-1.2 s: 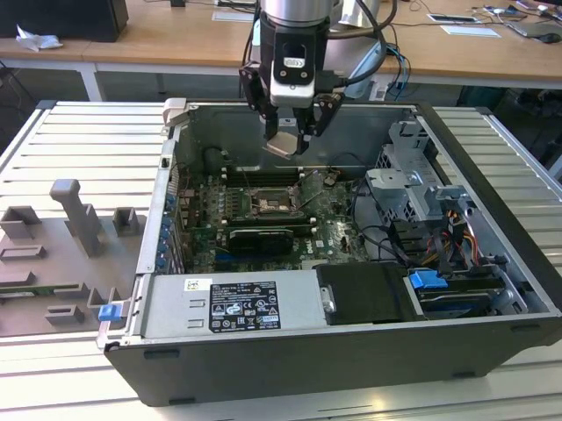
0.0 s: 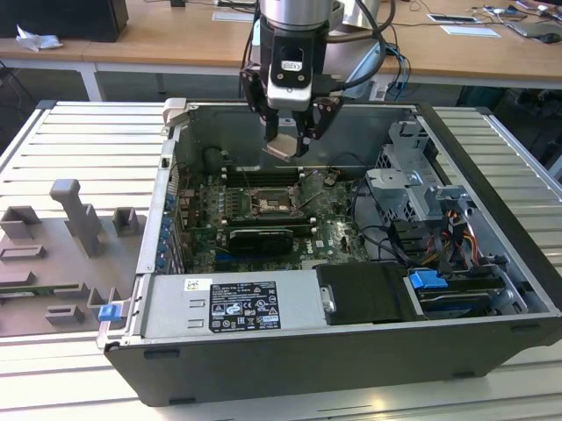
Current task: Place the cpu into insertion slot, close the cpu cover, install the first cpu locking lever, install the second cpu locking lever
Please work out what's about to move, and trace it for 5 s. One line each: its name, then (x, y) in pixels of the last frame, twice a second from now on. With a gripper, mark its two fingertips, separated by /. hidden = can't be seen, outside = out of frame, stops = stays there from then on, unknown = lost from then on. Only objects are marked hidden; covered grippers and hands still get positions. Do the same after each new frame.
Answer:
gripper: (299, 156)/(274, 143) (299, 157)/(275, 145) (299, 159)/(276, 145) (299, 161)/(278, 146) (299, 161)/(278, 146) (299, 163)/(278, 147) (298, 165)/(278, 149) stops

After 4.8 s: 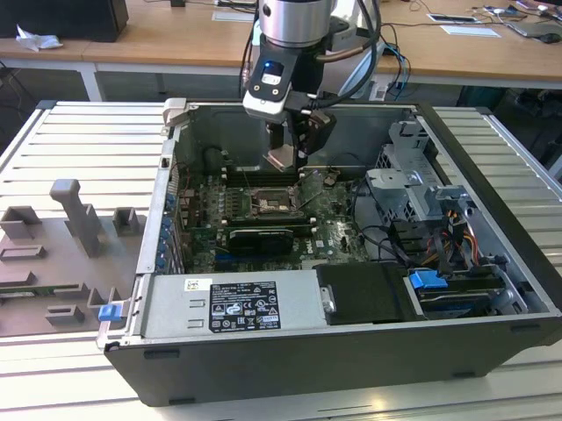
silver CPU chip: (284, 157) (284, 158) (284, 158) (284, 159) (284, 161) (284, 163) (283, 165) (283, 168) (283, 170) stops
gripper: (298, 168)/(278, 152) (298, 168)/(278, 153) (298, 169)/(278, 153) (298, 170)/(279, 154) (297, 172)/(280, 156) (296, 175)/(281, 157) (296, 176)/(282, 158) (295, 180)/(282, 162) (295, 182)/(281, 164) stops

